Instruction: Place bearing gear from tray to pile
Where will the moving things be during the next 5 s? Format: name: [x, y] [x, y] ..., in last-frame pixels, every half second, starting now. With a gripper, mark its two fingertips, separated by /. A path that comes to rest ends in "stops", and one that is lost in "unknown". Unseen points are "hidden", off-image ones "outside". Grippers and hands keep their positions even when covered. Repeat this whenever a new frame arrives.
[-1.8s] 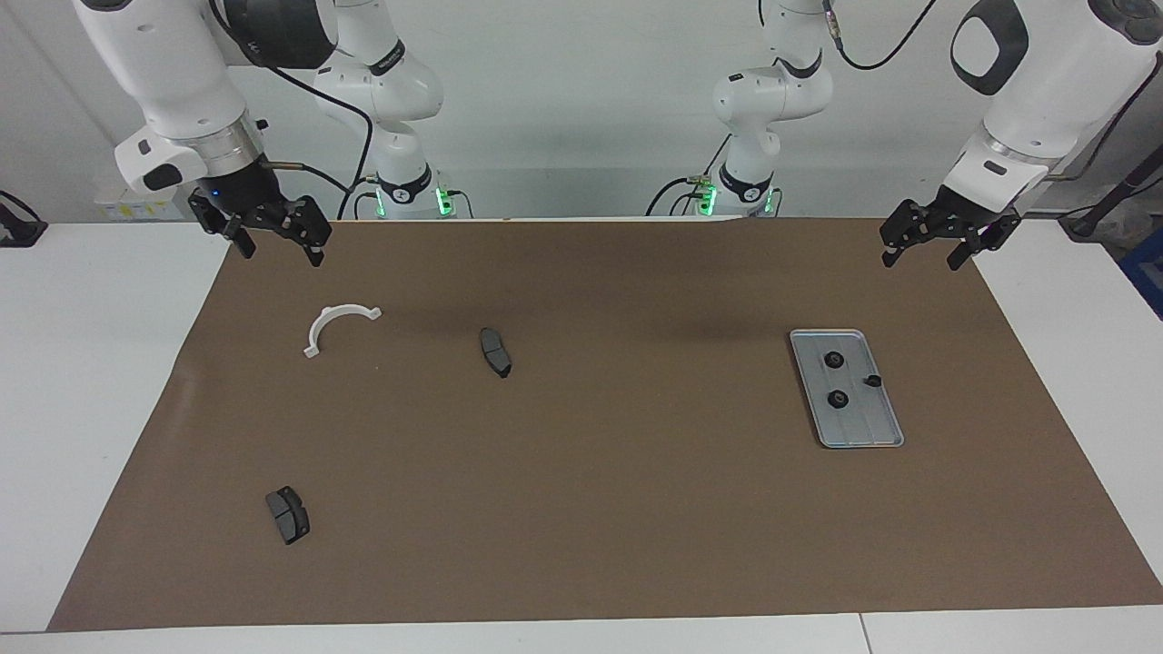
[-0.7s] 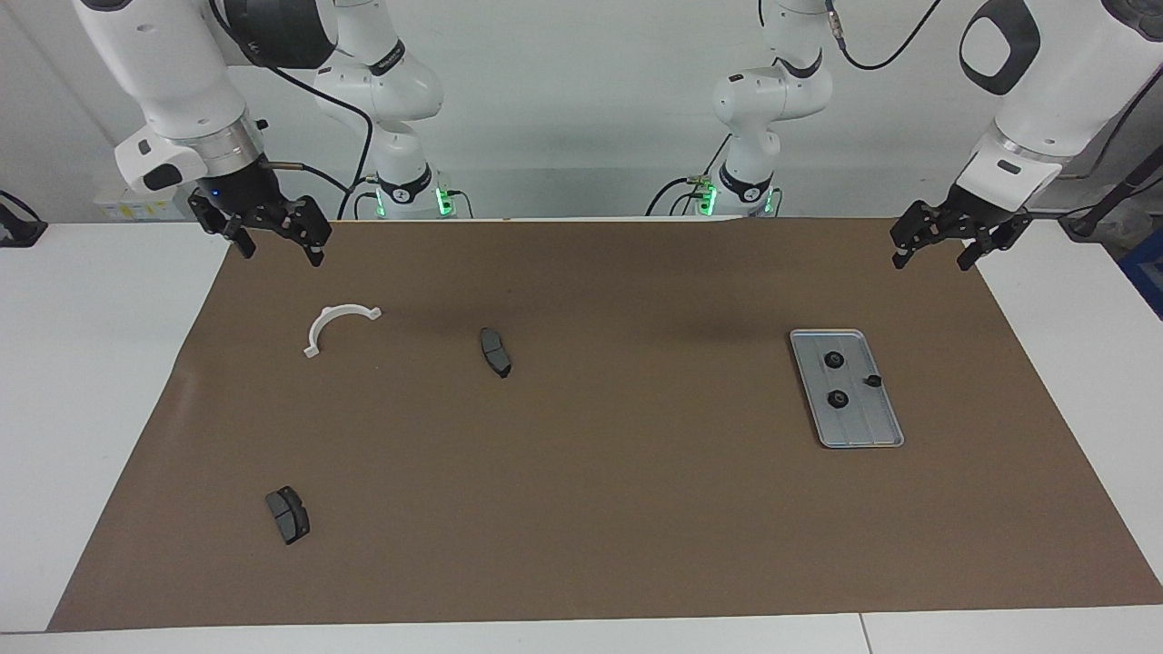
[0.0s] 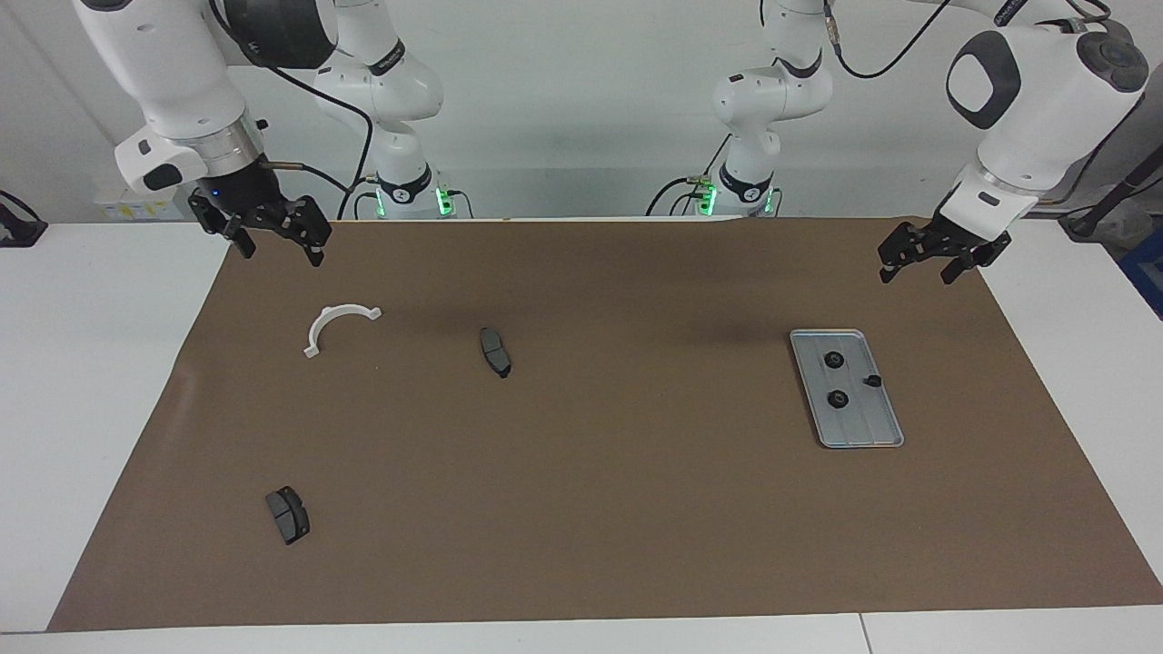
black bearing gear: [838, 400] [838, 400] [838, 400] [838, 400] [838, 400] [838, 400] [838, 400] [838, 400] [838, 400] [844, 401] [788, 397]
robot's left gripper: [891, 277]/[948, 278] [870, 316]/[925, 316] [858, 370]/[909, 370] [837, 403]/[885, 404] [829, 400]/[877, 401] [822, 400]/[860, 401] [824, 401]/[855, 402] [828, 401]/[850, 402] [830, 401]/[848, 402] [839, 405]/[857, 405] [788, 398]/[806, 398]

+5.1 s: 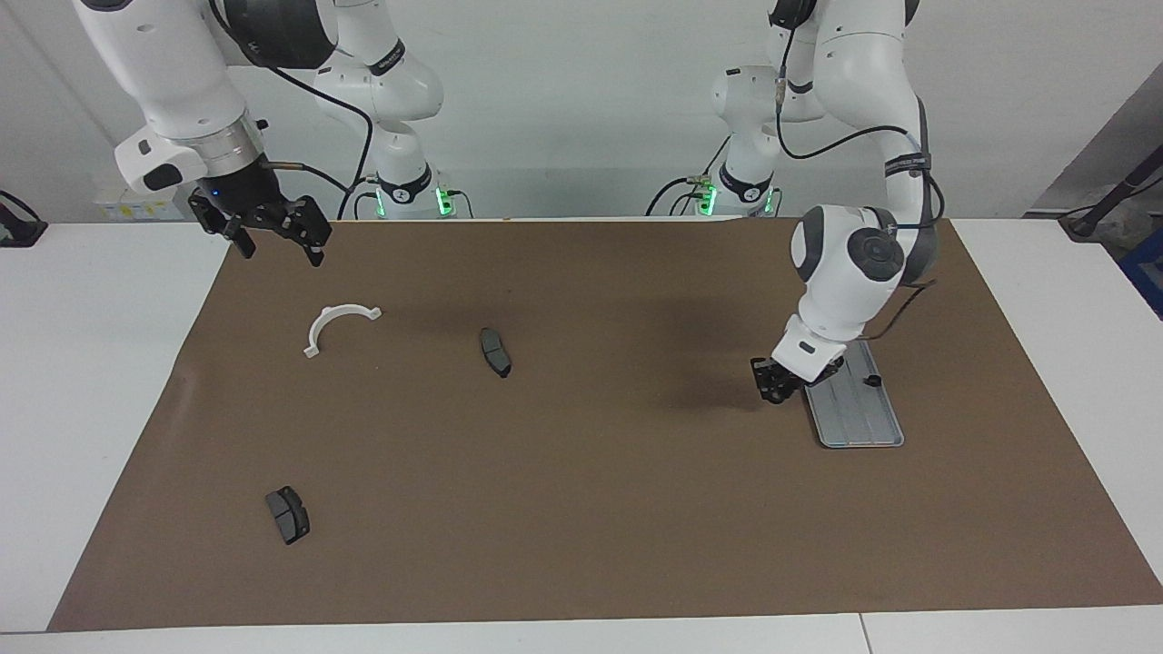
black bearing gear: [774, 396] [691, 382] [624, 371] [603, 374] [591, 376] stops
robot's left gripper: [769, 397]/[787, 396] [680, 384]/[698, 382] [615, 373]/[633, 372] [594, 372]/[611, 371] [569, 368]/[611, 365] [602, 379]/[648, 371] [711, 367]/[759, 361] [783, 360]/[831, 356] [825, 378]/[873, 371] [828, 382]/[873, 373] [823, 379]/[861, 372]
robot's right gripper: [250, 252]/[314, 260] [250, 252]/[314, 260] [250, 252]/[314, 260] [255, 252]/[318, 260] [254, 255]/[318, 262] [297, 291]/[361, 295] [414, 341]/[473, 345] [501, 356]/[556, 360] [554, 372]/[607, 376] [580, 385]/[631, 388] [571, 386]/[616, 390]

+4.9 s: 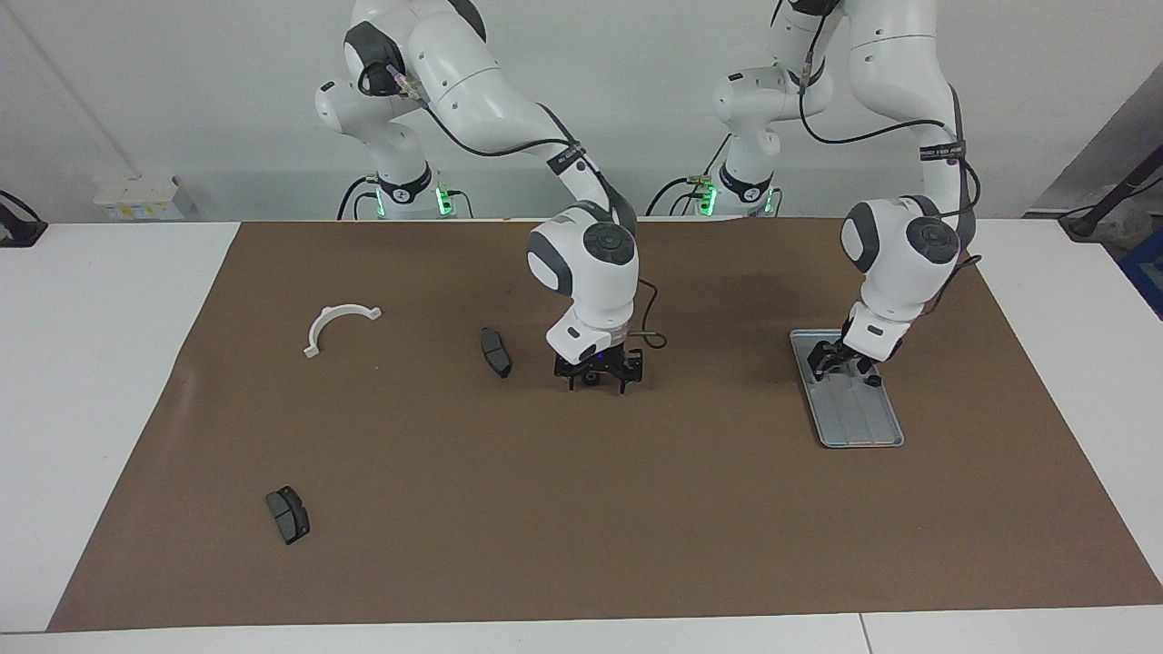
black bearing gear: [591, 376] [591, 376] [591, 373] [536, 395] [440, 412] [376, 417] [358, 418] stops
black bearing gear: [834, 360] [834, 360] [834, 360] [834, 360] [834, 360] [835, 364] [806, 368] [728, 366] [639, 364] [596, 371] [592, 376]
robot's left gripper: [822, 380]/[862, 372] [826, 376]/[860, 369] [826, 370]/[853, 364] [827, 368]/[851, 363] [827, 368]/[844, 365] [831, 370]/[847, 367] [814, 376]/[831, 373] [733, 372]/[750, 367] [634, 376]/[651, 371] [584, 370]/[608, 364] [598, 379]/[639, 365]
robot's right gripper: [573, 388]/[620, 391] [575, 381]/[609, 384] [581, 377]/[599, 379] [536, 397]/[554, 398] [427, 415]/[447, 416] [351, 420]/[370, 420] [343, 420]/[362, 419] [326, 418]/[372, 417] [336, 403]/[391, 403] [363, 378]/[422, 378] [394, 372]/[454, 370]

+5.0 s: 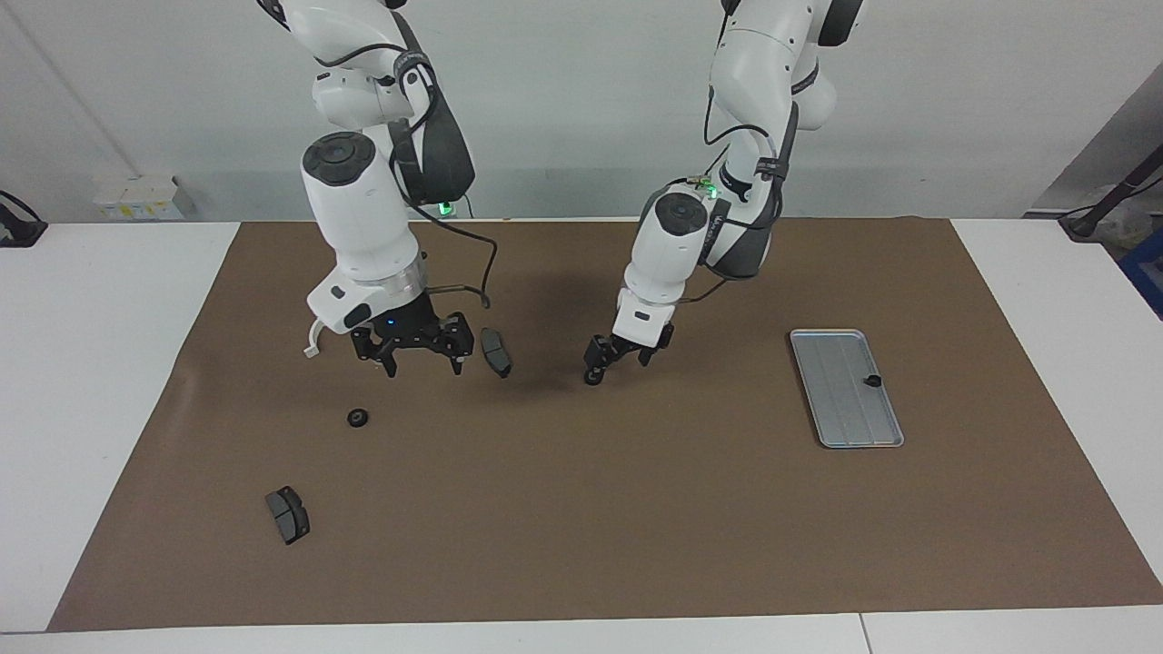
black bearing gear: [592, 376] [592, 376] [592, 376] [592, 376] [592, 376] [591, 378] [576, 385] [517, 398] [455, 384] [430, 379] [427, 378]
robot's left gripper: [603, 380]/[644, 367] [719, 378]/[761, 364] [806, 374]/[852, 370] [859, 374]/[902, 376] [866, 383]/[900, 385] [863, 385]/[897, 387] [860, 392]/[894, 393] [855, 395]/[888, 394] [841, 400]/[872, 394] [850, 396]/[882, 389] [865, 391]/[895, 382]
robot's right gripper: [399, 371]/[459, 369] [500, 358]/[556, 358] [569, 366]/[619, 364] [580, 376]/[620, 374] [577, 380]/[612, 378] [581, 380]/[605, 379] [575, 390]/[593, 390] [503, 402]/[522, 404] [445, 386]/[463, 387] [414, 380]/[433, 379] [387, 375]/[439, 374]

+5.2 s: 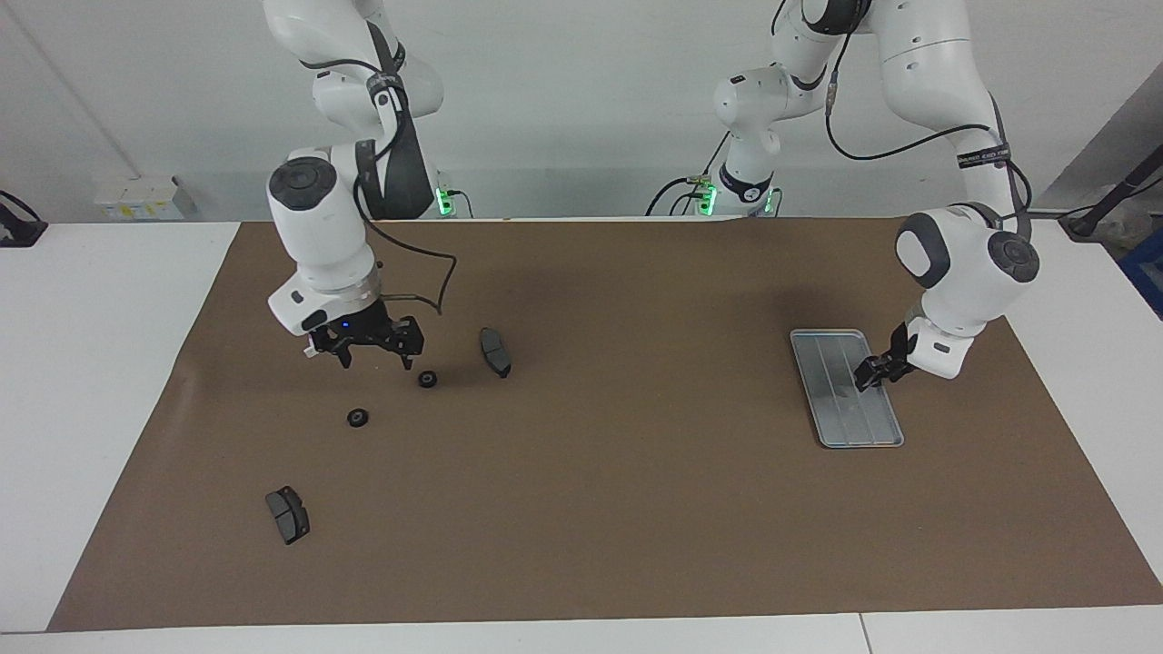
robot's left gripper: [865, 390]/[894, 380] [858, 389]/[887, 379] [850, 396]/[878, 385] [830, 401]/[859, 391] [836, 398]/[865, 387] [850, 394]/[876, 383] [851, 391]/[876, 381] [852, 389]/[873, 381] stops
robot's right gripper: [348, 363]/[404, 366] [269, 317]/[331, 325] [247, 282]/[310, 293] [245, 261]/[308, 271] stops

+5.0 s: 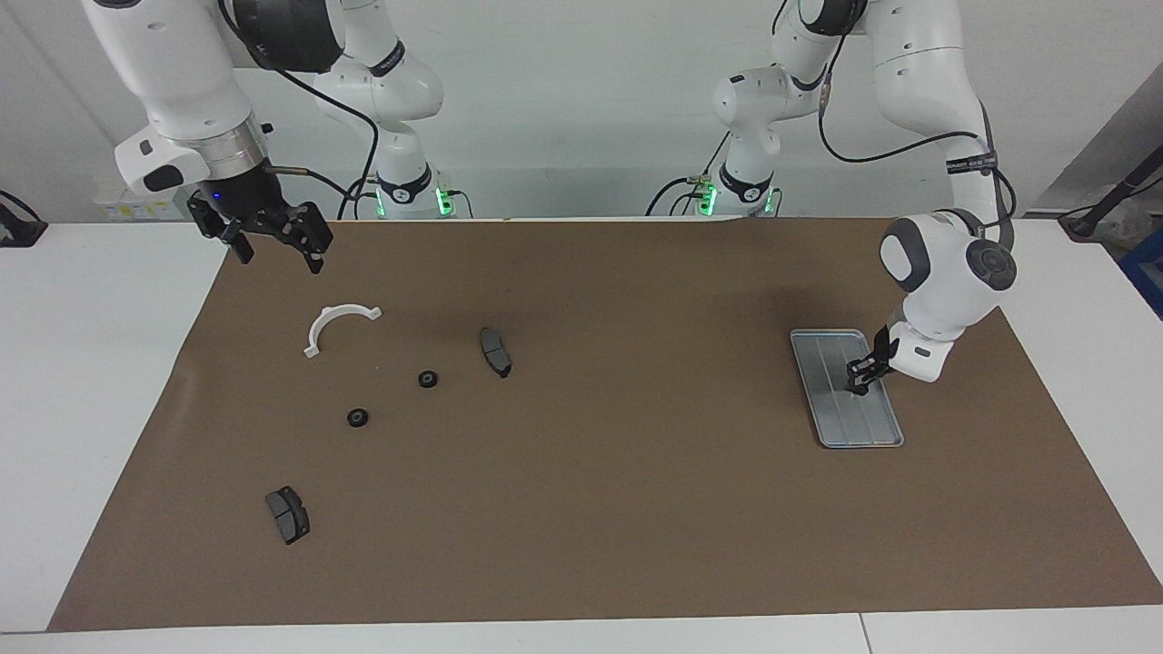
small black bearing gear: [861, 389] [867, 396] [809, 398] [726, 391] [652, 383] [631, 390] stops
robot's left gripper: [857, 388]/[866, 385] [861, 395]/[871, 391] [806, 397]/[816, 393] [723, 391]/[733, 386] [645, 384]/[655, 379] [614, 386]/[642, 375] [653, 404]/[691, 383] [766, 373]/[810, 357] [855, 356]/[905, 348] [886, 355]/[940, 348] [902, 345]/[958, 339]
robot's right gripper: [248, 258]/[313, 267] [248, 258]/[313, 267] [248, 258]/[313, 267] [248, 258]/[313, 267] [249, 259]/[313, 268] [262, 283]/[326, 291] [335, 335]/[396, 341] [442, 376]/[500, 381] [528, 402]/[584, 408] [587, 396]/[635, 399] [610, 385]/[651, 385]

